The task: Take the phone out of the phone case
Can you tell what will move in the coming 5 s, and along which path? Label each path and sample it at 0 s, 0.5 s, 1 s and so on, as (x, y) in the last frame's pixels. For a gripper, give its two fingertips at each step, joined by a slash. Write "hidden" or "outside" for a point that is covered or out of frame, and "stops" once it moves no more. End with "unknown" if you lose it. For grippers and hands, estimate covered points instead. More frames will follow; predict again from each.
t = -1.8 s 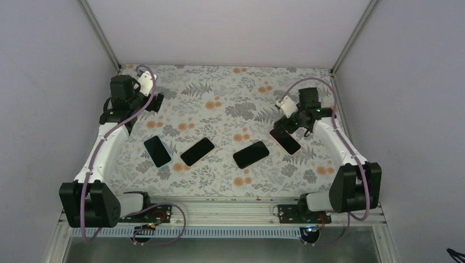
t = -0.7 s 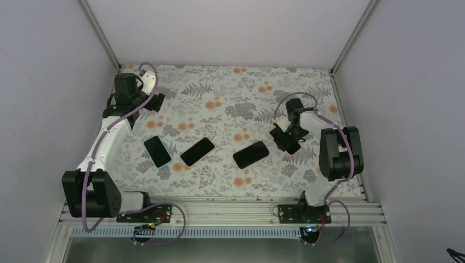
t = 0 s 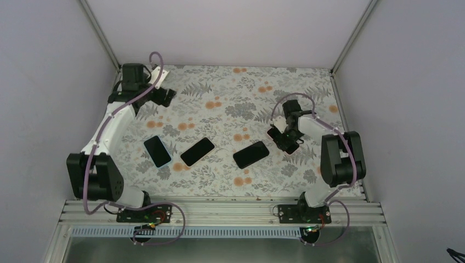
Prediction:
blue phone with black screen: (283, 140) (256, 119) (239, 119) (228, 118) (225, 117) (221, 109) (221, 112) (225, 122) (229, 125) (228, 137) (229, 136)
pink phone case: (283, 140) (256, 119) (239, 119) (228, 118) (225, 117) (221, 109) (221, 112) (225, 121) (229, 124) (228, 136) (229, 135)
robot's left gripper: (156, 81)/(176, 93) (200, 94)/(209, 101) (213, 104)/(221, 107) (215, 106)/(223, 107) (219, 108)/(221, 109) (218, 99)/(219, 100) (216, 108)/(217, 111) (220, 116)/(221, 118) (224, 121)/(223, 124) (221, 131)/(220, 133) (222, 131)/(222, 133)
robot's right gripper: (279, 147)/(291, 136) (256, 126)/(268, 112) (241, 124)/(252, 110) (228, 122)/(237, 107) (226, 120)/(235, 105) (232, 118)/(244, 98) (254, 139)/(258, 117) (247, 136)/(248, 115) (244, 133)/(247, 111) (248, 124)/(251, 102) (253, 129)/(255, 109)

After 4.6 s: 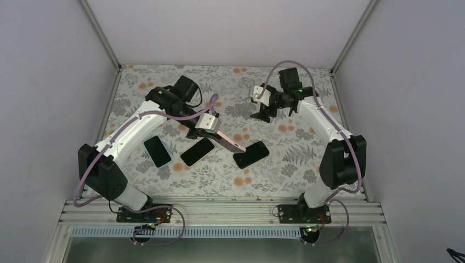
blue phone with black screen: (227, 141) (230, 134) (231, 132) (231, 132) (231, 132) (229, 130) (229, 128) (233, 121) (239, 113) (251, 88) (253, 71)
pink phone case: (227, 140) (230, 133) (231, 131) (231, 131) (231, 131) (230, 129) (230, 127) (234, 120) (239, 112) (251, 88) (253, 71)
robot's left gripper: (221, 136)/(220, 138) (223, 129)/(222, 131) (225, 127)/(224, 129) (224, 127)/(223, 130) (224, 127)/(223, 129) (224, 122)/(223, 125) (225, 125)/(224, 127) (228, 119)/(228, 121) (224, 80)/(230, 105) (233, 72)/(245, 95) (248, 77)/(262, 96)
robot's right gripper: (251, 117)/(254, 95) (253, 137)/(254, 119) (249, 146)/(249, 131) (249, 143)/(249, 128) (249, 139)/(249, 126) (249, 131)/(251, 118) (239, 134)/(241, 120) (236, 125)/(236, 123) (244, 121)/(244, 119) (260, 95)/(261, 95) (257, 78)/(258, 78)

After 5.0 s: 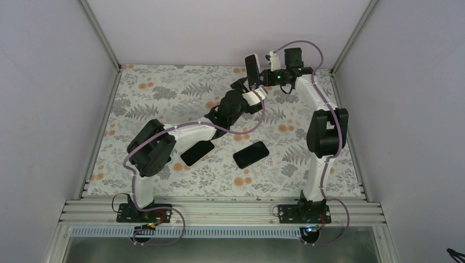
robot's left gripper: (248, 77)/(263, 95) (249, 73)/(265, 90) (245, 73)/(261, 88) (242, 76)/(258, 91) (241, 70)/(259, 85) (242, 72)/(259, 88) (243, 71)/(260, 86) (241, 73)/(255, 86) (242, 74)/(252, 82) (244, 76)/(251, 82) (246, 74)/(247, 75)

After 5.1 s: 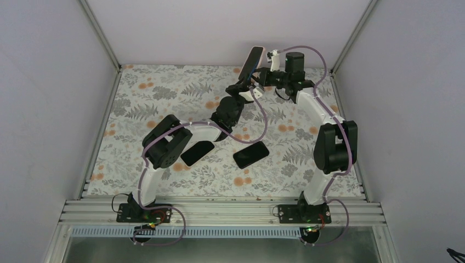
blue phone with black screen: (251, 64) (238, 68) (213, 82) (219, 111) (227, 123) stops
pink phone case: (252, 65) (256, 68) (275, 100) (282, 135) (285, 140) stops
robot's left gripper: (246, 74)/(247, 75) (230, 74)/(231, 76) (212, 94)/(212, 95) (219, 114)/(219, 118) (230, 118)/(227, 136) (233, 138)/(233, 141) (234, 148)/(234, 148) (236, 156)/(236, 156) (249, 168)/(249, 168) (258, 169)/(258, 170) (247, 135)/(242, 159)
robot's right gripper: (249, 74)/(250, 74) (262, 76)/(263, 75) (283, 106)/(284, 105) (288, 142)/(291, 141) (293, 138)/(300, 136) (279, 155)/(279, 154) (268, 164)/(269, 163) (266, 158)/(267, 158) (258, 144)/(259, 143) (249, 142)/(250, 142) (261, 147)/(270, 131)

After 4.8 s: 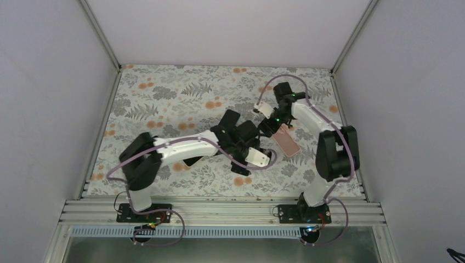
phone in black case: (253, 155) (253, 154) (253, 154) (253, 154) (254, 154) (251, 144) (248, 136) (244, 131) (243, 127) (242, 121) (243, 128)
robot's left gripper: (258, 151)/(250, 173) (221, 105)/(225, 128) (211, 98)/(219, 119) (209, 99)/(217, 120) (213, 101)/(221, 121) (223, 116)/(227, 128) (229, 121)/(234, 127) (233, 122)/(236, 124) (236, 121)/(236, 121) (234, 120)/(234, 121) (232, 125)/(232, 127)
robot's right gripper: (257, 135)/(265, 125) (258, 159)/(265, 141) (253, 164)/(258, 145) (252, 163)/(258, 144) (252, 162)/(257, 146) (252, 154)/(257, 138) (248, 142)/(254, 126) (244, 136)/(250, 120) (244, 132)/(251, 115) (252, 129)/(261, 107) (258, 139)/(263, 118)

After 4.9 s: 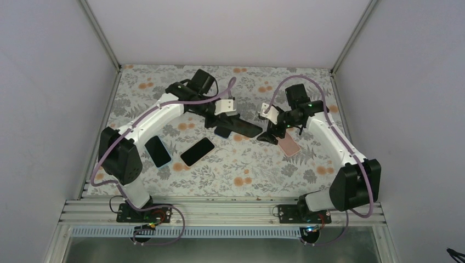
phone in black case: (243, 127) (241, 136) (242, 138) (244, 141) (244, 141) (245, 139) (245, 139) (243, 138) (243, 135) stops
robot's left gripper: (232, 123)/(232, 125) (231, 132)/(231, 134) (233, 133)/(233, 135) (232, 134)/(232, 136) (234, 137)/(234, 139) (235, 134)/(235, 136) (236, 134)/(235, 137) (234, 134)/(234, 136) (235, 131)/(235, 133) stops
robot's right gripper: (258, 139)/(263, 118) (258, 143)/(261, 122) (260, 148)/(262, 128) (262, 141)/(265, 123) (266, 142)/(270, 123) (268, 153)/(270, 134) (263, 150)/(265, 131) (262, 146)/(264, 128) (263, 139)/(266, 121) stops

